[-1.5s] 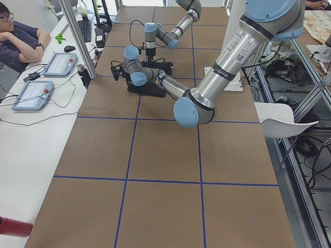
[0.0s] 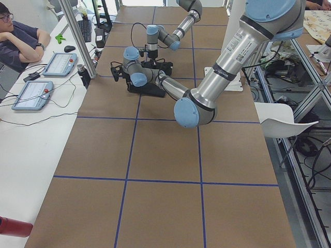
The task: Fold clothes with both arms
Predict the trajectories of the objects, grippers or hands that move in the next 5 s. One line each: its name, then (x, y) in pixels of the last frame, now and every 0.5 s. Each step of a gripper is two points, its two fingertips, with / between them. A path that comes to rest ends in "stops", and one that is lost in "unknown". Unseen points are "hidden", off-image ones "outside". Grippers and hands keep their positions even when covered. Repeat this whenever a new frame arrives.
robot's left gripper: (129, 89)/(125, 78) (129, 89)/(125, 78) (129, 89)/(124, 77) (129, 89)/(124, 78) (129, 88)/(124, 78) (129, 88)/(125, 77) (128, 88)/(124, 77) (127, 98)/(125, 86) (124, 118)/(126, 105) (119, 140)/(124, 126) (115, 159)/(121, 143)
robot's right gripper: (154, 72)/(154, 72) (151, 68)/(151, 68) (144, 64)/(144, 64) (139, 63)/(139, 63) (135, 59)/(135, 59) (134, 59)/(133, 57) (133, 56)/(132, 50) (132, 41)/(132, 35) (136, 25)/(135, 20) (143, 13)/(142, 9) (149, 9)/(148, 4)

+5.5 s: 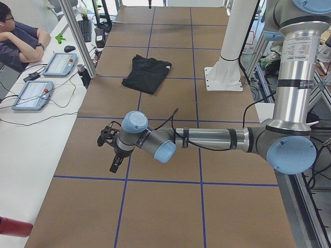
robot's left gripper: (114, 169)/(122, 153) (119, 177)/(128, 161) (128, 180)/(136, 163) (133, 180)/(140, 162) (134, 187)/(141, 169) (133, 191)/(140, 173) (133, 191)/(141, 173) (133, 190)/(138, 171) (133, 186)/(137, 168) (131, 178)/(136, 160) (131, 177)/(136, 159)
robot's right gripper: (151, 8)/(151, 3) (154, 8)/(154, 4) (155, 9)/(156, 4) (157, 7)/(157, 2) (161, 5)/(162, 1) stops

